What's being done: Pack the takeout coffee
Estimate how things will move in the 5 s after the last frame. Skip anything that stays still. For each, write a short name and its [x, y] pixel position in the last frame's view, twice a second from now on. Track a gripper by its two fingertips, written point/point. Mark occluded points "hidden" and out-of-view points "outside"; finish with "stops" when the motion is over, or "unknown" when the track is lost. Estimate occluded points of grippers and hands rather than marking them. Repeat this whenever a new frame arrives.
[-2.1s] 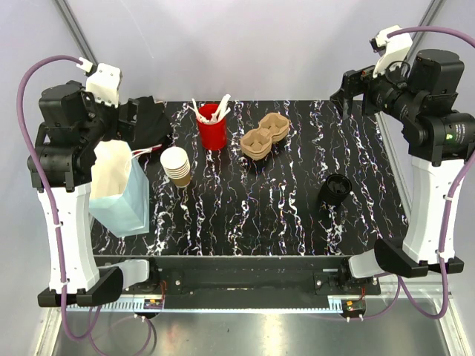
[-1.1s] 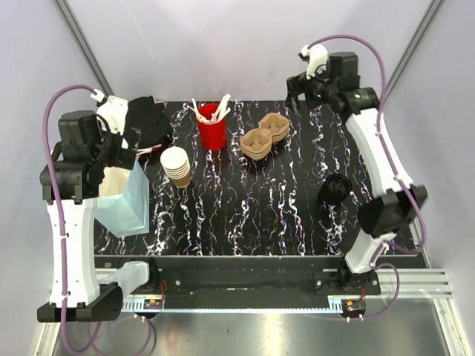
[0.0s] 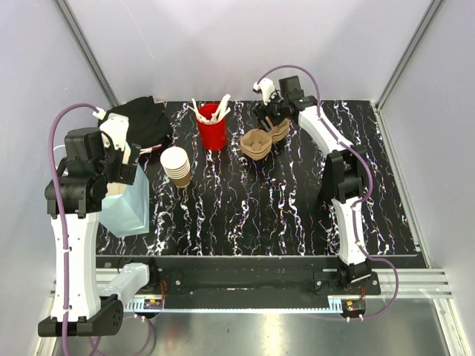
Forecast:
light blue paper bag: [120, 190] [120, 190] [120, 190] [120, 190] [120, 190] [120, 190] [120, 190] [124, 173] [99, 129] [157, 108] [215, 117]
brown pulp cup carrier: [265, 134] [265, 134] [264, 135] [264, 134] [267, 119] [272, 101] [287, 86] [295, 88] [304, 86] [329, 76] [360, 66]
robot's left gripper: [94, 160]/[128, 167] [96, 159]/[130, 167] [98, 161]/[131, 168] [98, 161]/[131, 169] [99, 164]/[132, 173] [98, 173]/[131, 183] [118, 177]/[134, 183] [128, 178]/[128, 178] [117, 145]/[117, 145] [159, 131]/[159, 131] [208, 137]/[208, 137]
robot's right gripper: [259, 128]/[270, 116] [260, 140]/[270, 129] [262, 139]/[268, 132] [262, 138]/[268, 132] [263, 126]/[269, 120] [270, 104]/[277, 98] [282, 89]/[291, 82] [289, 93]/[298, 86] [297, 89]/[307, 82] [320, 80]/[332, 73] [353, 69]/[368, 65]

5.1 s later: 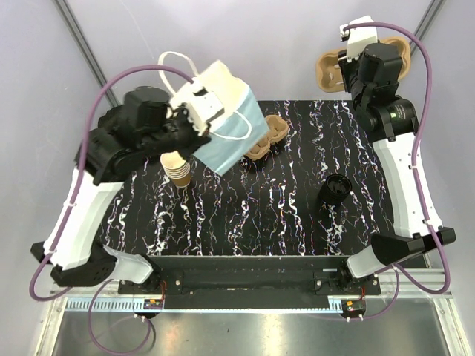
light blue paper bag: [221, 118] [239, 144] [252, 156] [271, 152] [271, 165] [276, 181] stops
brown pulp cup carrier: [363, 65] [365, 67] [364, 71] [364, 75] [368, 74] [368, 76] [349, 91] [324, 109] [293, 136] [281, 154] [278, 157]
robot's left gripper: [211, 138]/[211, 138] [237, 161]/[237, 161] [252, 172]/[252, 172] [267, 169]/[267, 169] [274, 180]/[274, 180] [280, 189]/[284, 195] [276, 140]/[296, 166] [236, 103]/[262, 124] [236, 102]/[260, 122] [243, 108]/[264, 127] [249, 115]/[266, 131]
robot's right gripper: [354, 69]/[369, 65] [357, 70]/[371, 66] [355, 78]/[369, 74] [355, 79]/[369, 75] [360, 77]/[374, 73] [359, 81]/[373, 77] [349, 87]/[363, 83] [319, 112]/[330, 106] [290, 145]/[297, 139] [281, 162]/[287, 158] [281, 160]/[288, 156]

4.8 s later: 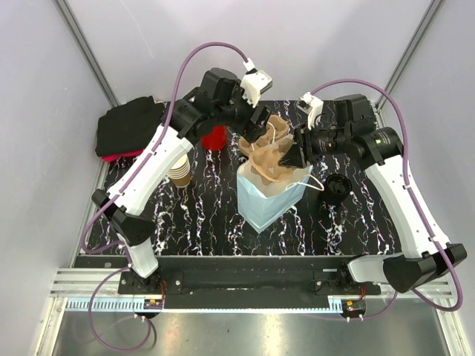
brown pulp cup carrier: [278, 156] [277, 158] [274, 162] [273, 163] [273, 164] [273, 163] [272, 162] [271, 163] [269, 169] stops
robot's left gripper: [247, 113]/[266, 131] [251, 121]/[264, 133] [253, 126]/[264, 138] [256, 132]/[263, 138] [257, 134]/[261, 138] [258, 136]/[260, 138] stops
robot's right gripper: [280, 162]/[286, 158] [281, 161]/[288, 157] [278, 164]/[286, 159] [276, 165]/[283, 160] [277, 166]/[284, 160] [278, 163]/[285, 157] [272, 167]/[278, 161] [271, 162]/[277, 155] [268, 175]/[274, 169] [275, 170]/[280, 165] [274, 174]/[279, 170]

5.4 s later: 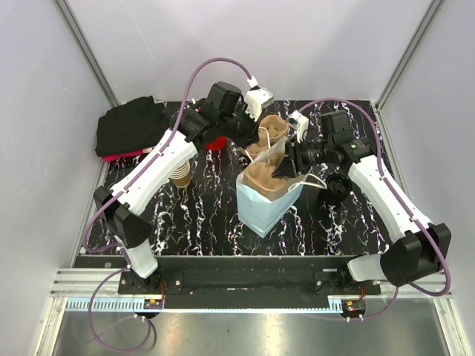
light blue paper bag: [271, 188] [272, 188] [272, 187] [273, 187] [274, 187] [276, 184] [277, 182] stops
brown pulp cup carrier: [271, 171] [272, 171] [272, 172] [273, 174] [274, 175] [275, 175] [276, 176] [277, 177] [278, 179] [280, 182] [281, 185]
robot's right gripper: [273, 174]/[278, 171] [273, 176]/[278, 172] [275, 177]/[280, 174] [274, 181]/[280, 178] [274, 181]/[280, 178] [275, 181]/[280, 177] [276, 181]/[282, 177] [278, 183]/[284, 178] [279, 183]/[286, 177] [279, 184]/[290, 174] [274, 179]/[291, 163]

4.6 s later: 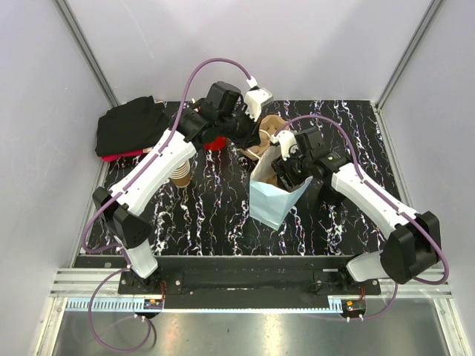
light blue paper bag: [280, 183] [280, 183] [281, 183] [281, 183] [281, 183] [281, 183] [280, 183] [283, 177] [279, 181] [281, 173] [278, 164]
brown pulp cup carrier: [281, 182] [281, 186] [281, 189] [281, 190] [281, 190] [281, 191] [281, 191] [286, 185] [280, 189] [283, 181] [281, 169]
robot's left gripper: [260, 142]/[260, 142] [258, 141]/[261, 143] [255, 137]/[265, 147] [251, 134]/[267, 149] [250, 132]/[267, 149] [253, 132]/[264, 144] [260, 135]/[261, 135] [267, 127]/[267, 127] [267, 138]/[267, 138] [268, 125]/[268, 125] [268, 123]/[268, 123]
robot's right gripper: [279, 184]/[290, 174] [273, 177]/[291, 161] [271, 159]/[289, 140] [280, 163]/[298, 141] [294, 167]/[311, 142] [311, 177]/[327, 148] [319, 173]/[320, 171] [318, 160]/[318, 160] [313, 171]/[313, 171] [313, 149]/[313, 149] [308, 141]/[308, 141]

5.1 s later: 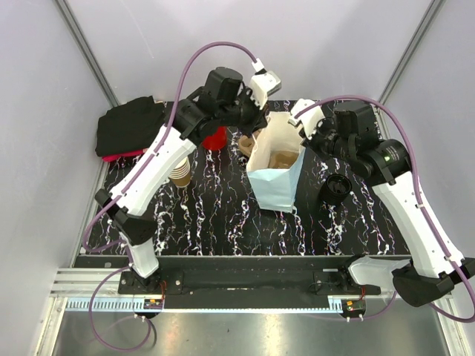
light blue paper bag: [278, 162] [283, 161] [286, 152] [293, 148] [297, 150] [299, 152] [299, 152] [299, 152] [299, 151] [303, 137] [305, 126]
brown pulp cup carrier: [281, 168] [281, 168] [285, 159] [290, 156] [294, 160] [295, 162] [295, 162] [295, 162] [295, 162] hidden hidden
robot's left gripper: [267, 124]/[267, 124] [265, 123]/[265, 123] [273, 119]/[273, 119] [279, 115]/[280, 115] [281, 107]/[283, 108] [274, 98]/[294, 119] [231, 85]/[257, 109] [197, 98]/[224, 120] [194, 102]/[220, 124] [193, 102]/[219, 124] [185, 104]/[211, 124]
robot's right gripper: [308, 141]/[308, 141] [313, 135]/[313, 135] [320, 126]/[320, 126] [327, 126]/[327, 126] [326, 126]/[331, 123] [323, 103]/[350, 86] [316, 102]/[335, 87] [306, 112]/[319, 97] [305, 111]/[309, 106] [315, 103]/[315, 103] [346, 92]/[346, 92]

